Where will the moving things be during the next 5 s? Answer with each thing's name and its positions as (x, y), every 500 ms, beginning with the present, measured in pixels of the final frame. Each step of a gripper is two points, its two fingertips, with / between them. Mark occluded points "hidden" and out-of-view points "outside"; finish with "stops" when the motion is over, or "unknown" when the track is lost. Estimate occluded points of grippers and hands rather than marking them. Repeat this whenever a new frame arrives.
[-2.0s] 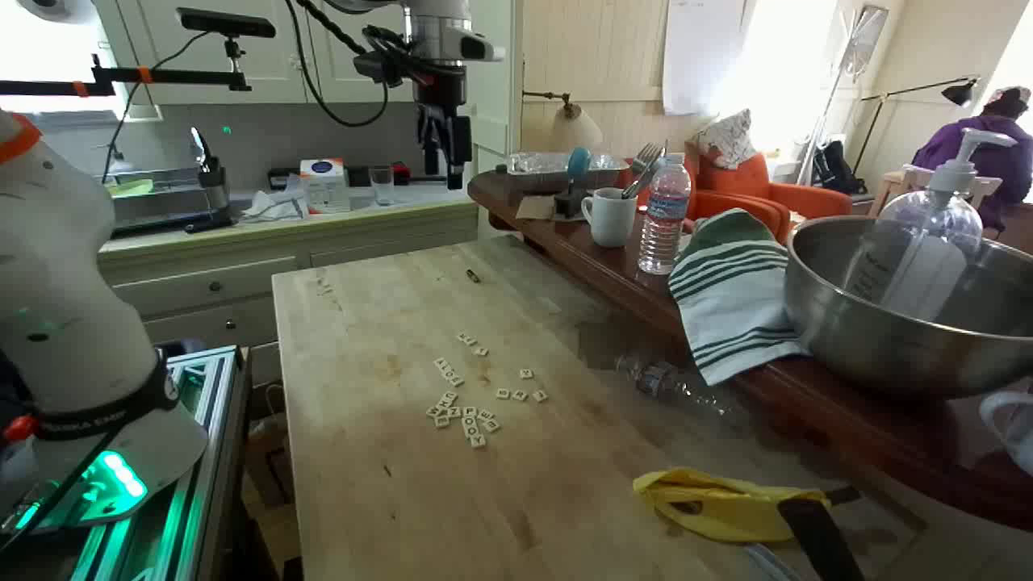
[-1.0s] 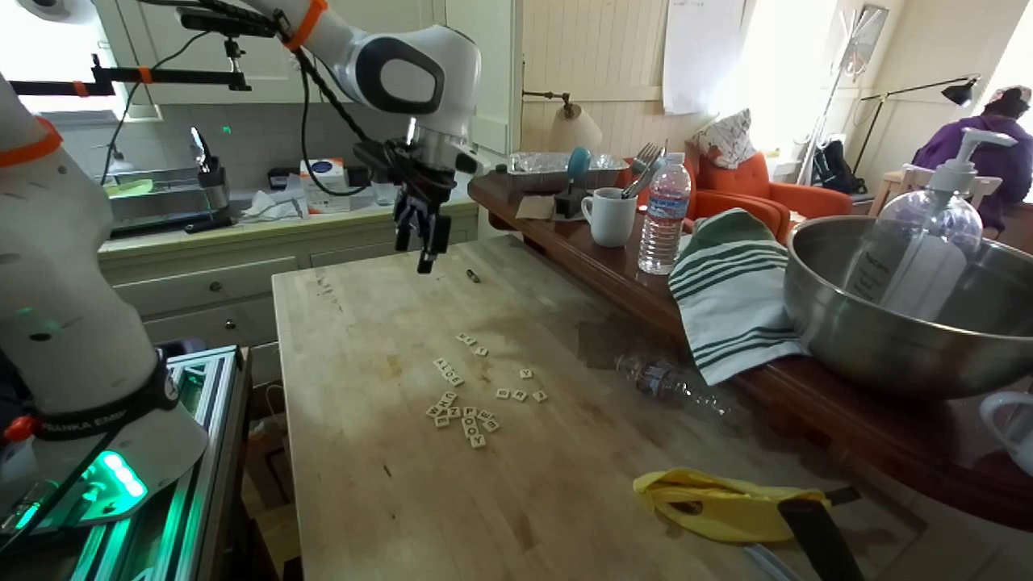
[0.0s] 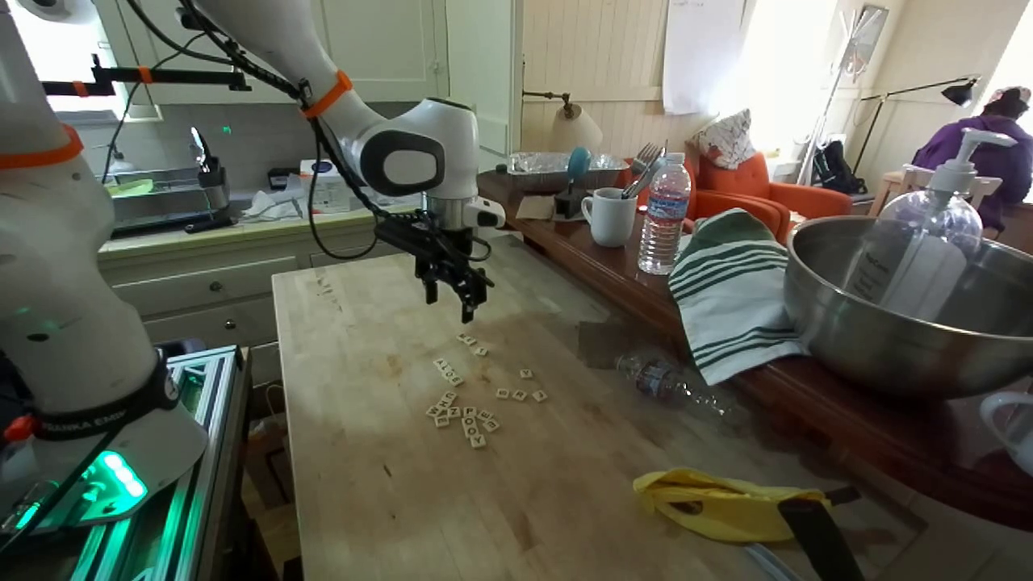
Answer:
cream letter tile: (441, 363) (441, 363) (441, 363) (441, 363) (441, 363) (441, 363) (438, 361) (429, 344) (423, 336) stops
cream letter tile: (446, 370) (446, 370) (446, 370) (446, 370) (446, 370) (446, 370) (444, 367) (434, 350) (433, 339) stops
gripper: (467, 320)/(434, 303) (464, 325)/(439, 313) (453, 341)/(448, 339) (452, 356)/(452, 356) (450, 362)/(450, 362) (452, 363)/(452, 362) (450, 362)/(450, 362) (440, 345)/(440, 345) (439, 333)/(439, 332) (461, 322)/(460, 322) (478, 350)/(477, 350)

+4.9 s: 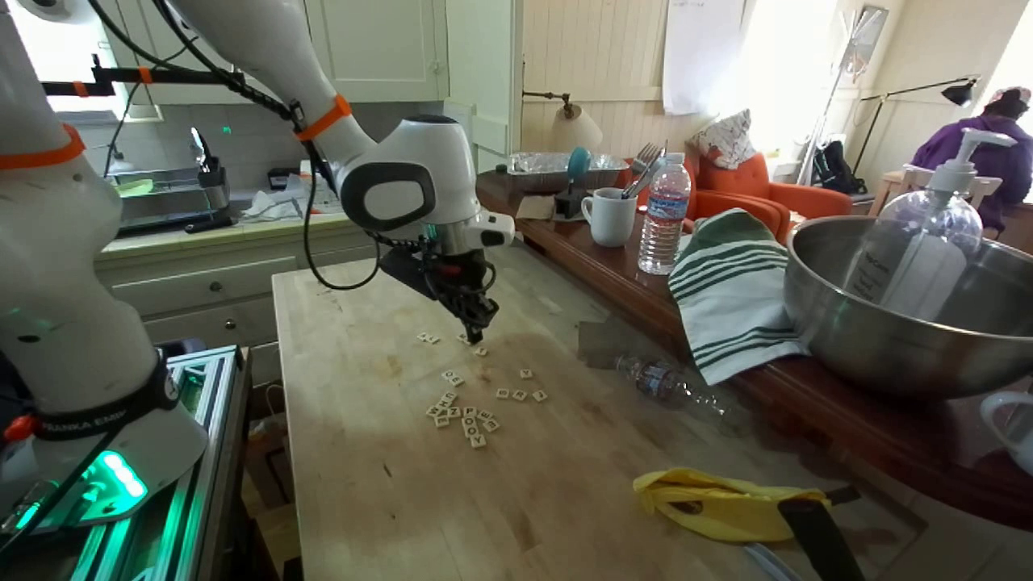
cream letter tile: (468, 421) (468, 421) (468, 421) (468, 421) (468, 421) (468, 421) (468, 416) (463, 391) stops
gripper: (476, 340)/(476, 340) (468, 376)/(468, 376) (458, 388)/(457, 387) (460, 396)/(459, 395) (471, 405)/(470, 405) (467, 420)/(467, 420) (472, 417)/(472, 417) (478, 388)/(478, 388) (486, 375)/(486, 374) (482, 362)/(481, 362) (472, 358)/(472, 358)

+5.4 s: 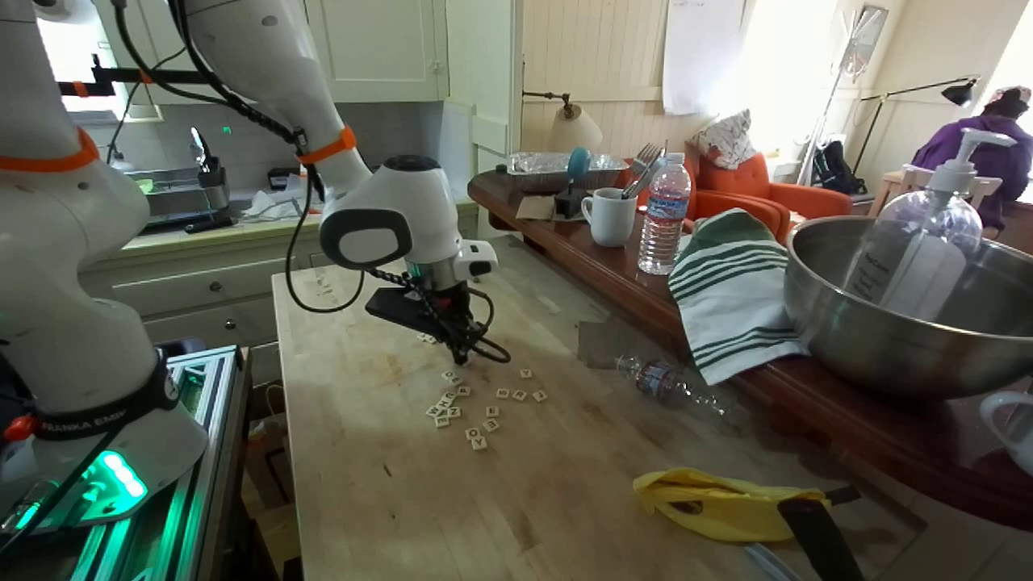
gripper: (462, 361)/(461, 361) (454, 364)/(454, 364) (451, 365)/(451, 365) (450, 365)/(449, 365) (446, 367)/(445, 366) (444, 367)/(443, 367) (441, 366)/(441, 366) (434, 368)/(434, 368) (432, 372)/(432, 372) stops

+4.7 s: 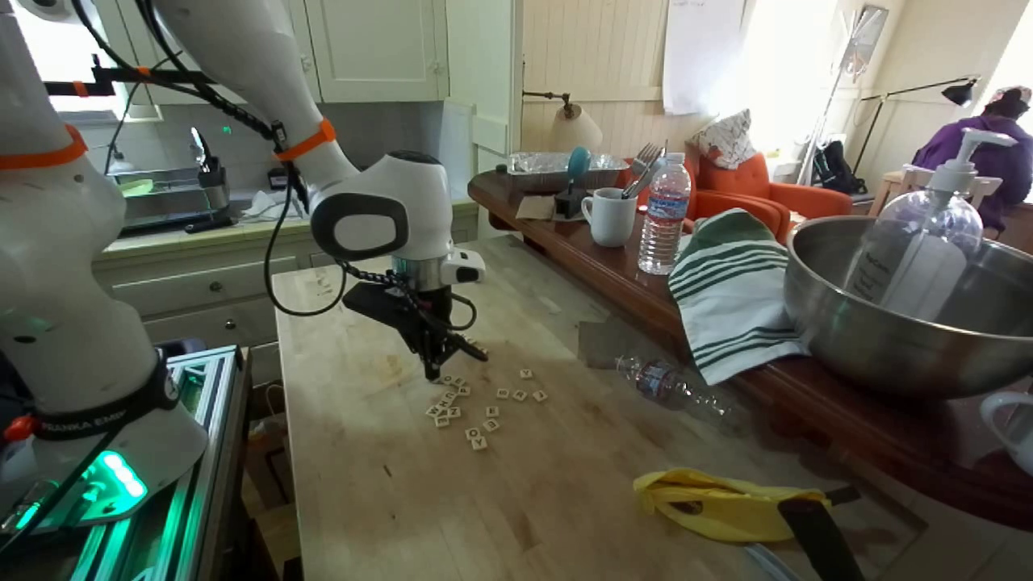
cream letter tile: (463, 391) (463, 391) (463, 391) (463, 391) (463, 391) (463, 394) (466, 409) (468, 420) stops
gripper: (434, 376)/(433, 376) (434, 376)/(433, 376) (440, 373)/(439, 373) (451, 371)/(451, 371) (462, 378)/(462, 378) (464, 381)/(464, 381) (468, 403)/(467, 402) (473, 390)/(473, 390) (467, 371)/(467, 371) (457, 371)/(457, 371) (449, 372)/(449, 372)

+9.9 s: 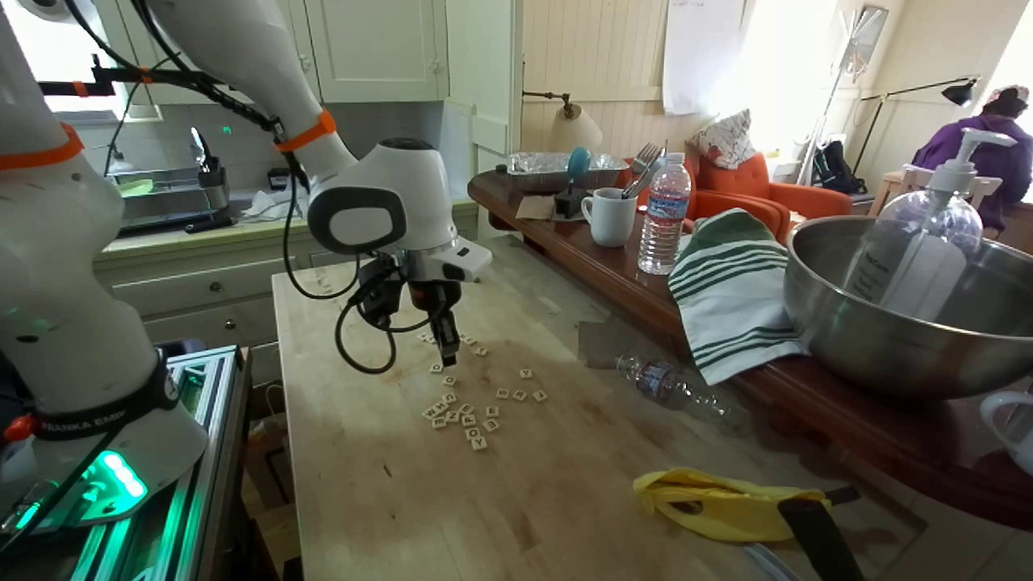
gripper: (450, 363)/(450, 363) (452, 380)/(452, 380) (454, 384)/(453, 384) (452, 377)/(452, 376) (450, 372)/(450, 372) (452, 374)/(452, 374) (463, 360)/(463, 359) (458, 341)/(457, 341) (466, 324)/(466, 324) stops

